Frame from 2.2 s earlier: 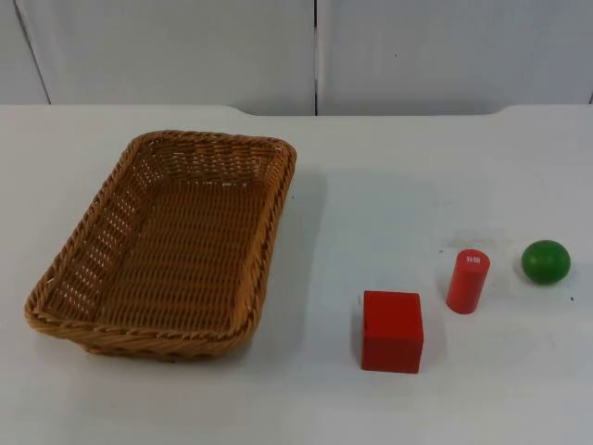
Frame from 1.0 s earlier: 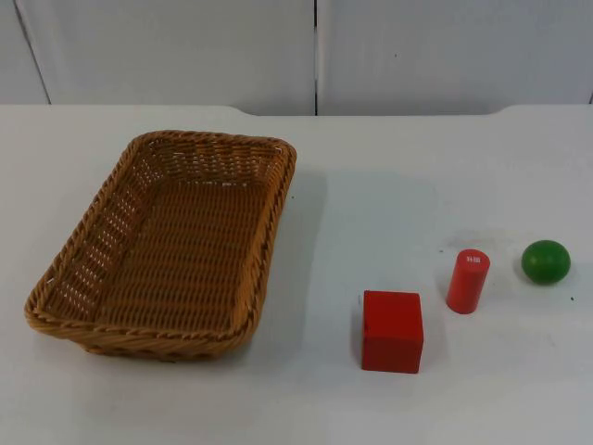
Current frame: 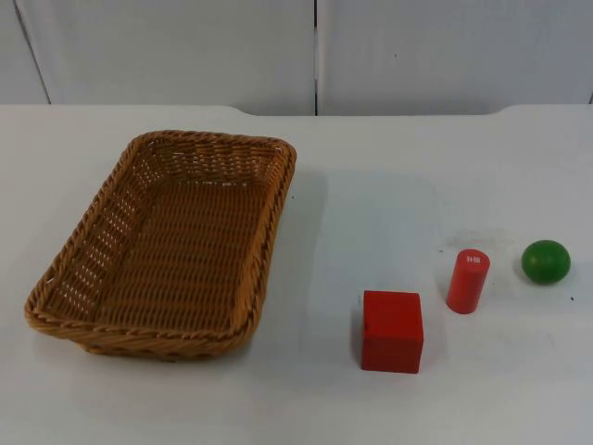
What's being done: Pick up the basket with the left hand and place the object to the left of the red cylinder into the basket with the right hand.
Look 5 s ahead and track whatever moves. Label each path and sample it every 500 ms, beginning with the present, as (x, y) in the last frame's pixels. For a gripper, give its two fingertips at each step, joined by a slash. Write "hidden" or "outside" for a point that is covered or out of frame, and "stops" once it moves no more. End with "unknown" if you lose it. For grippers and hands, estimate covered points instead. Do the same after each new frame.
robot's left gripper: outside outside outside outside/(90, 24) (53, 80)/(139, 71) (57, 108)/(140, 101) (51, 141)/(128, 131) (68, 190)/(139, 184) (72, 217)/(141, 212) (78, 243)/(145, 237) (72, 243)/(139, 239)

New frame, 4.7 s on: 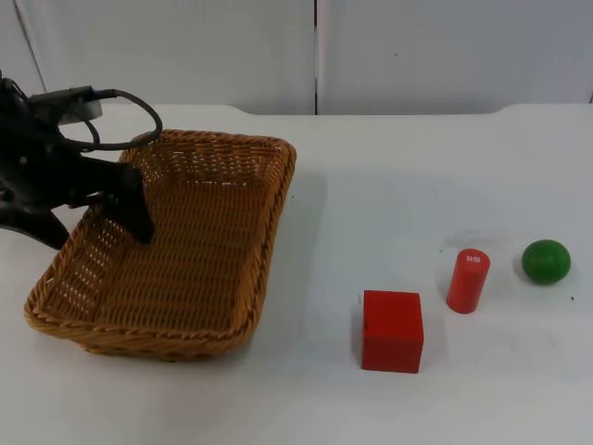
brown wicker basket: (165, 247) (165, 247) (165, 247) (171, 243) (188, 190) (166, 135) (148, 150) (133, 212) (126, 252) stops
robot's left gripper: (77, 244)/(144, 238) (72, 244)/(139, 239) (89, 244)/(123, 241) (117, 238)/(125, 236) (127, 175)/(136, 172) (84, 102)/(95, 98) (77, 110)/(89, 105) (17, 181)/(28, 174) (11, 224)/(23, 218) stops

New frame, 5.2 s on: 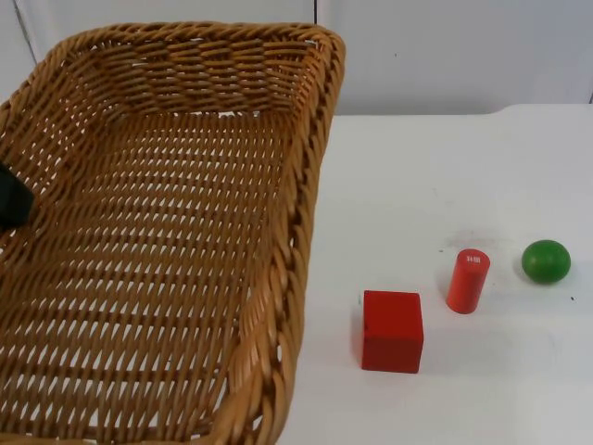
red cube: (392, 332) (392, 332) (392, 332) (392, 332) (392, 332) (392, 332) (392, 332) (392, 332) (392, 332) (392, 332) (408, 337)
robot's right gripper: outside outside outside outside outside (574, 176)/outside (488, 262)/(506, 185) (436, 348)/(443, 268) (412, 359)/(417, 284) (404, 386)/(401, 310) (382, 392)/(378, 312)

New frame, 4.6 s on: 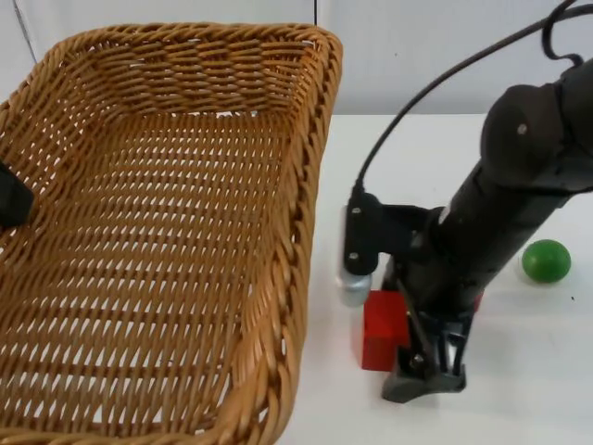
red cube: (392, 332) (411, 338) (431, 344) (454, 341) (490, 303) (526, 187) (481, 120) (436, 54) (348, 8) (211, 81) (185, 134)
robot's right gripper: (394, 387)/(391, 309) (382, 392)/(378, 312) (379, 368)/(379, 326) (445, 400)/(442, 350) (468, 350)/(468, 296) (500, 237)/(507, 178) (501, 103)/(519, 50) (497, 59)/(519, 10) outside (161, 127)/(203, 87) (157, 177)/(196, 136)

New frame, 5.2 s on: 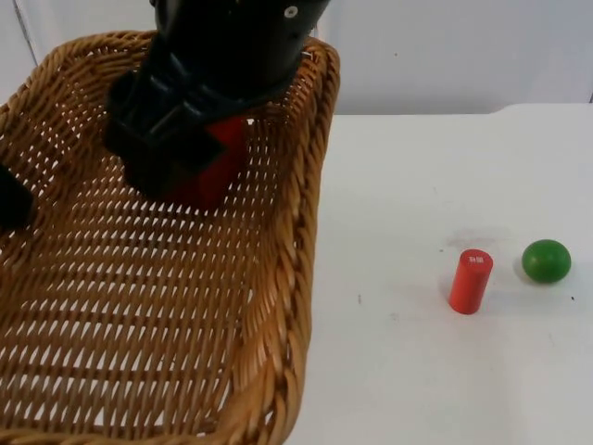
brown wicker basket: (125, 251) (124, 251) (121, 250) (115, 258) (112, 260) (111, 259) (113, 256) (135, 271) (158, 258) (166, 251) (170, 246)
red cube: (183, 146) (182, 145) (179, 144) (174, 153) (172, 155) (172, 155) (172, 159) (191, 191) (208, 199) (213, 199) (215, 199)
robot's left gripper: (11, 221)/(23, 215) (11, 221)/(23, 214) (7, 219)/(19, 213) (1, 224)/(13, 217) outside/(10, 219) outside/(9, 213) (6, 221)/(17, 216) (52, 248)/(62, 244) (96, 256)/(104, 253) (118, 228)/(125, 225) (124, 235)/(131, 232)
robot's right gripper: (151, 177)/(199, 129) (142, 51)/outside (199, 38)/outside (194, 49)/outside (394, 80)/(467, 18) outside (587, 7)/outside (584, 0)/outside outside outside outside

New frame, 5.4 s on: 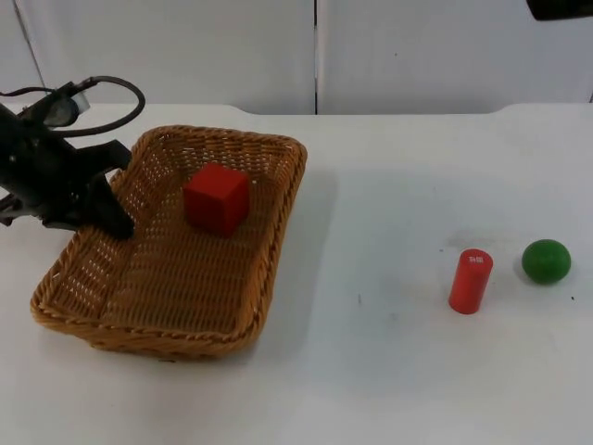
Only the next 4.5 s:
robot's left gripper: (125, 238)/(132, 235) (119, 237)/(142, 226) (97, 203)/(149, 179) (54, 145)/(113, 121) (16, 174)/(85, 151) outside/(46, 112) outside/(15, 34) outside outside outside
robot's right gripper: outside outside outside outside outside outside outside (543, 40)/outside (527, 147)/outside (517, 120)/(589, 59)

